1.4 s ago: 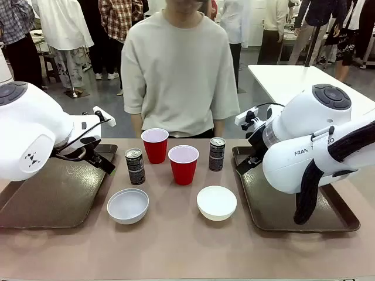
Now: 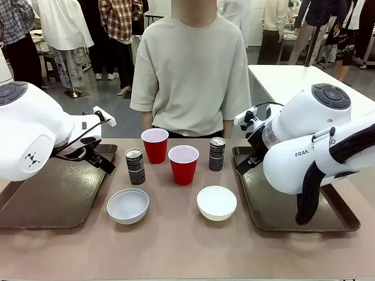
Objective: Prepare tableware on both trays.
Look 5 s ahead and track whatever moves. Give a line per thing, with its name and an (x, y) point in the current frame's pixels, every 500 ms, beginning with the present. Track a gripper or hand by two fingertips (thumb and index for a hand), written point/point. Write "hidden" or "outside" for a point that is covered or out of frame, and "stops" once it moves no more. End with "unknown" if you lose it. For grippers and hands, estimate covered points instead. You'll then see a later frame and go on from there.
robot's left gripper: (112, 173)/(93, 160) (86, 179)/(69, 162) (71, 181)/(55, 163) (62, 151)/(56, 149) (35, 127)/(38, 145) (30, 129)/(30, 148) stops
robot's right gripper: (259, 159)/(239, 172) (273, 137)/(251, 155) (285, 137)/(260, 155) (289, 127)/(271, 121) (315, 122)/(307, 102) (314, 141)/(306, 121) (317, 139)/(309, 118) stops

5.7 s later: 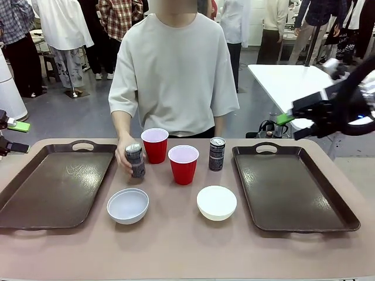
black drink can: (135, 161) (162, 48) (156, 54) (132, 84) (103, 120) (74, 156) (69, 163) stops
black drink can: (217, 154) (217, 154) (217, 154) (217, 154) (217, 154) (217, 154) (217, 154) (217, 154) (219, 150) (223, 144) (225, 140)
white bowl: (217, 203) (217, 203) (217, 203) (217, 203) (217, 203) (217, 203) (218, 193) (219, 181) (231, 170) (251, 160) (265, 158)
hand on the left: (144, 154)/(131, 167) (149, 49)/(175, 53) (145, 56)/(167, 61) (142, 78)/(156, 83) (140, 105)/(144, 109) (137, 131)/(132, 136) outside outside outside outside outside
hand on the right: outside outside outside outside outside outside outside (196, 130)/(199, 135) (201, 131)/(206, 138) (210, 134)/(220, 143) (231, 138)/(243, 147)
robot's right gripper: (292, 139)/(274, 124) (261, 155)/(234, 153) (265, 175)/(237, 176) (253, 193)/(225, 195) (240, 193)/(224, 194) (235, 198)/(224, 199) (230, 197)/(229, 197) (232, 191)/(231, 191) (249, 158)/(248, 158) (255, 157)/(253, 157) (293, 163)/(291, 163)

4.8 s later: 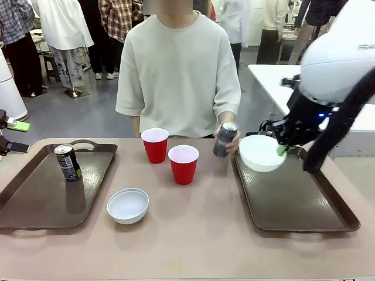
black drink can: (225, 140) hidden hidden hidden (294, 157) stops
white bowl: (262, 153) (270, 165) (275, 173) (276, 169) (277, 181) (277, 185) (277, 189) stops
hand on the left: outside outside outside outside outside outside outside outside (149, 128)/(143, 136) (152, 136)/(145, 152) (158, 141)/(147, 154)
hand on the right: (215, 135)/(227, 146) (254, 142)/(266, 149) (283, 148)/(297, 151) (278, 148)/(293, 149) outside outside outside outside outside outside outside
robot's left gripper: (29, 130)/(29, 149) (29, 130)/(30, 149) (29, 130)/(30, 149) (29, 130)/(30, 149) (29, 130)/(30, 149) (29, 130)/(29, 149) (29, 130)/(30, 149) (30, 130)/(30, 149) (30, 130)/(30, 149) (30, 130)/(30, 149) (49, 140)/(42, 153)
robot's right gripper: (281, 155)/(280, 155) (292, 176)/(290, 176) (297, 173)/(295, 173) (292, 169)/(291, 169) (294, 181)/(293, 181) (295, 188)/(291, 188) (302, 186)/(280, 183) (297, 160)/(278, 147) (287, 137)/(289, 106) stops

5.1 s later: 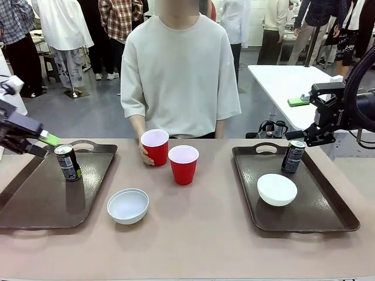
red plastic cup: (155, 148) (167, 56) (158, 86) (128, 127) (88, 162) (86, 164) (86, 164) (86, 164) hidden hidden (86, 164)
hand on the left: (160, 142)/(148, 154) (156, 66)/(184, 66) (148, 90)/(169, 101) (129, 127)/(127, 141) (106, 161)/(76, 168) (122, 152)/(103, 154) (146, 132)/(142, 137) outside outside outside outside
robot's left gripper: (60, 145)/(48, 155) (93, 165)/(74, 162) (89, 162)/(70, 158) (86, 165)/(67, 160) (51, 162)/(32, 150) (57, 164)/(36, 155) (98, 177)/(75, 171) (113, 189)/(87, 182) (121, 201)/(101, 194) (117, 204)/(111, 202) (116, 203)/(112, 202)

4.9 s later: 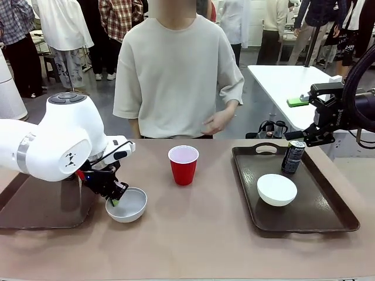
red plastic cup: (183, 165) (183, 165) (175, 115) (167, 66) (172, 57) (255, 150) (264, 157) stops
light grey bowl: (126, 205) (129, 203) (105, 174) (81, 145) (84, 146) (60, 153) (58, 171) (55, 179) (52, 185) (48, 191) (49, 191)
hand on the right: (203, 123)/(202, 133) (195, 147)/(210, 164) (190, 108)/(184, 124) (184, 68)/(158, 84) (190, 60)/(162, 71) (240, 142)/(274, 150) (248, 140)/(269, 141) outside outside outside outside
robot's left gripper: (117, 204)/(110, 202) (116, 200)/(115, 199) (94, 160)/(93, 160) (66, 146)/(64, 146) (70, 147)/(69, 147) (45, 151)/(44, 151) (44, 169)/(42, 169) (43, 183)/(41, 183) (51, 185)/(36, 183) (54, 174)/(27, 170) (61, 149)/(33, 151)

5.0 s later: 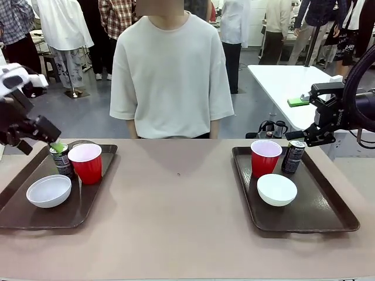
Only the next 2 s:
robot's left gripper: (61, 149)/(33, 151) (56, 102)/(47, 130) (61, 99)/(55, 131) (57, 98)/(50, 130) (58, 98)/(51, 129)

